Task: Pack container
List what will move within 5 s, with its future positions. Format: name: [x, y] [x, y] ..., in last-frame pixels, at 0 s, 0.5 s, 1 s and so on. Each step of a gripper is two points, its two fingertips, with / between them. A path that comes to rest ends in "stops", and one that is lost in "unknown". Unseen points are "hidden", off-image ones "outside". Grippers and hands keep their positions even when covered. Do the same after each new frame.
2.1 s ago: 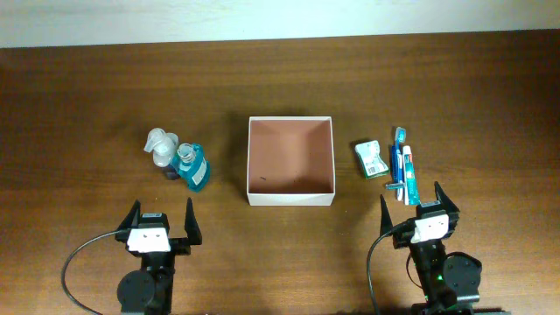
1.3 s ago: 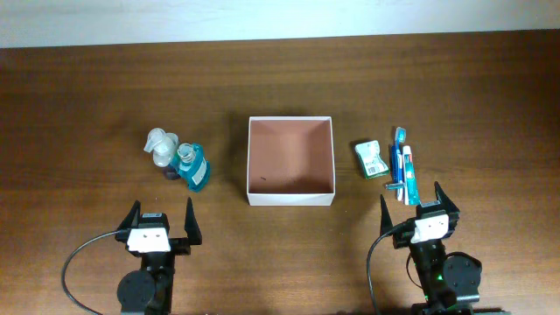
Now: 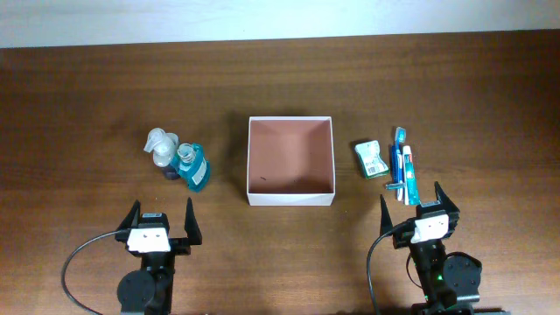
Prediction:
robot's left gripper: [140, 201]/[189, 199] [140, 201]/[189, 199] [140, 201]/[189, 199] [141, 201]/[189, 200] [170, 199]/[214, 209] [144, 185]/[197, 194] [151, 147]/[200, 152] [160, 146]/[206, 150] [172, 149]/[207, 152] [177, 150]/[210, 152] [182, 154]/[210, 155]

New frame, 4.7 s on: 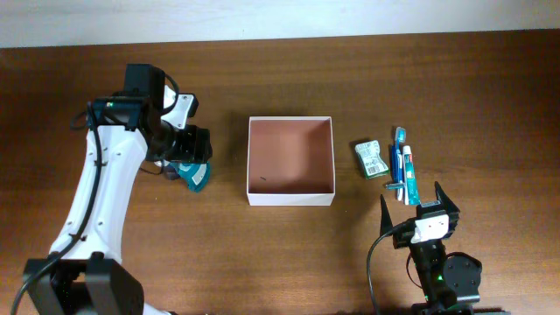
robot's left gripper: [179, 152]/[211, 154] [183, 154]/[210, 155] [179, 154]/[205, 155] [185, 152]/[208, 154] [180, 152]/[203, 155] [180, 152]/[201, 155] [180, 154]/[201, 157] [181, 156]/[200, 158] [183, 157]/[199, 159] [184, 157]/[198, 159] [182, 153]/[196, 155]

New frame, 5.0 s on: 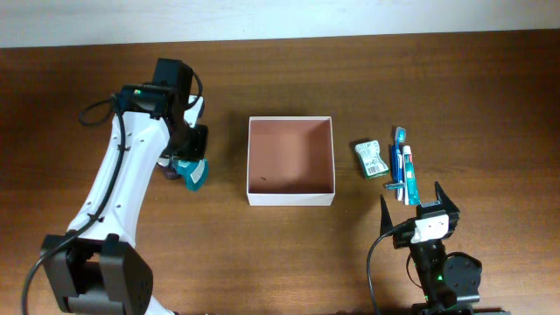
teal mouthwash bottle: [190, 164] [193, 150] [217, 141] [241, 132] [265, 123] [263, 123] [261, 126] [260, 130] stops
robot's left gripper: [182, 153]/[196, 155] [182, 135]/[197, 136] [215, 106]/[230, 106] [251, 102]/[267, 102] [255, 105]/[270, 105] [250, 105]/[265, 103] [255, 111]/[269, 110] [254, 117]/[268, 116] [254, 119]/[268, 119] [246, 124]/[268, 125] [241, 123]/[270, 124]

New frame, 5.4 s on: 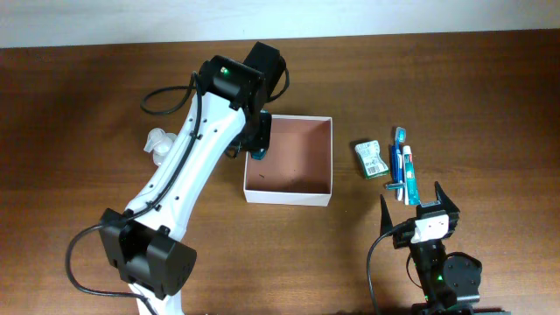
robot's left gripper: [236, 146]/[250, 147] [233, 150]/[233, 150] [228, 156]/[228, 156] [228, 174]/[228, 174] [217, 185]/[217, 185] [225, 171]/[225, 171] [237, 166]/[237, 166] [237, 175]/[237, 175] [230, 181]/[230, 181] [232, 180]/[232, 180] [241, 179]/[241, 179]

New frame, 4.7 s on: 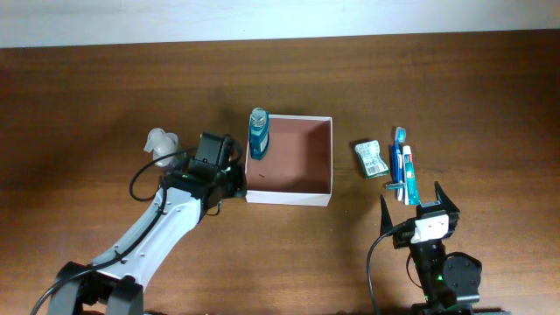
robot's left gripper: [234, 180]/[234, 180] [243, 179]/[243, 179] [249, 180]/[249, 180] [247, 182]/[247, 182] [172, 134]/[172, 134] [132, 129]/[183, 123] [130, 126]/[178, 125] [147, 125]/[180, 130] [150, 129]/[184, 136] [157, 136]/[181, 141] [157, 136]/[176, 140]

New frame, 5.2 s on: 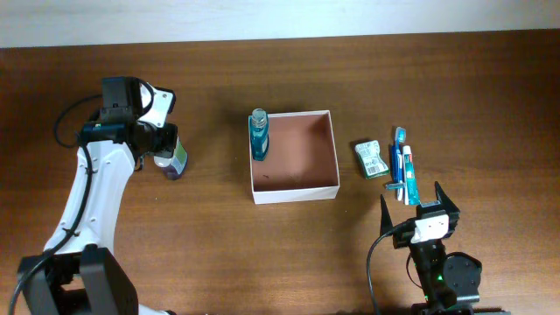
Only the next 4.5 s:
clear pump bottle with purple soap: [168, 154] [167, 155] [166, 153] [182, 155] [224, 167] [246, 167] [262, 164] hidden hidden hidden
robot's left gripper: [159, 136]/[174, 139] [158, 134]/[170, 136] [158, 131]/[170, 132] [171, 119]/[183, 121] [221, 128]/[233, 131] [255, 127]/[266, 131] [267, 124]/[279, 126] [264, 128]/[275, 129] [264, 131]/[275, 132] [256, 143]/[267, 143]

